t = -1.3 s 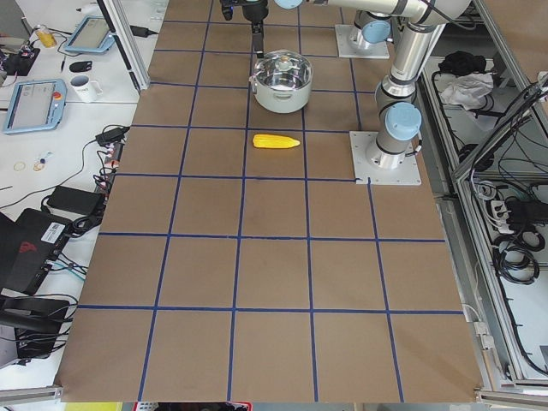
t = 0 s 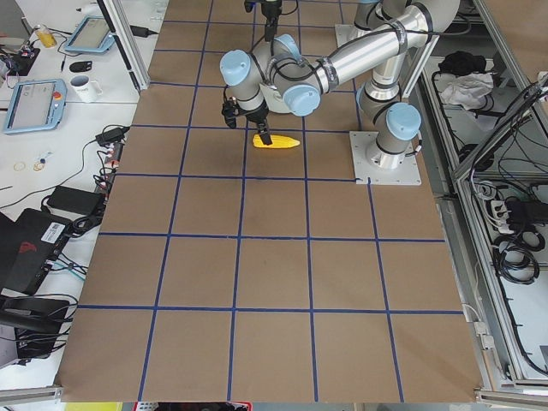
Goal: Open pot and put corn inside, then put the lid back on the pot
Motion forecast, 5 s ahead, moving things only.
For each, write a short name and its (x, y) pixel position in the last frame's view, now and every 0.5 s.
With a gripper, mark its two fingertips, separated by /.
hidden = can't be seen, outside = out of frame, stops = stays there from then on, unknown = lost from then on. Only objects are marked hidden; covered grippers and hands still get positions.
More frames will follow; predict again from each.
yellow corn cob: (275, 141) (275, 141) (275, 141) (275, 141) (275, 141) (275, 141) (275, 142) (273, 134) (269, 112) (264, 89) (267, 78)
glass pot lid: (283, 70) (283, 70) (283, 70) (281, 64) (276, 45) (271, 27) (274, 11) (276, 2) hidden hidden hidden
left gripper: (268, 144)/(266, 134) (266, 142)/(265, 133) (264, 141)/(264, 132) (263, 141)/(263, 132) (265, 146)/(265, 137) (267, 151)/(267, 141) (269, 150)/(269, 141) (269, 140)/(269, 133) (266, 117)/(266, 109) (262, 94)/(262, 86) (266, 83)/(266, 76)
right gripper: (269, 44)/(269, 36) (273, 51)/(273, 44) (276, 58)/(276, 52) (278, 58)/(278, 52) (273, 39)/(273, 34) (268, 22)/(268, 17) outside outside outside outside outside

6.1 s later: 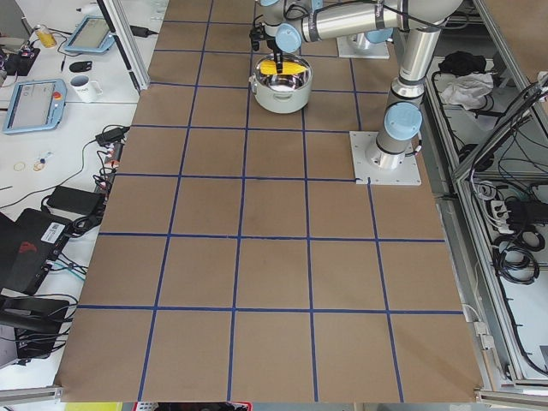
yellow corn cob: (282, 68) (280, 79) stops
glass pot lid: hidden hidden hidden hidden (283, 47) (281, 60) (280, 69) stops
left gripper: (280, 73)/(280, 65) (273, 73)/(273, 65) (270, 69)/(270, 61) (264, 67)/(264, 59) (256, 68)/(256, 60) (256, 62)/(256, 54) (256, 59)/(256, 51) (257, 61)/(257, 53) stops
right gripper: outside outside outside outside (279, 42)/(279, 37) (276, 55)/(276, 50) (275, 64)/(275, 58) stops

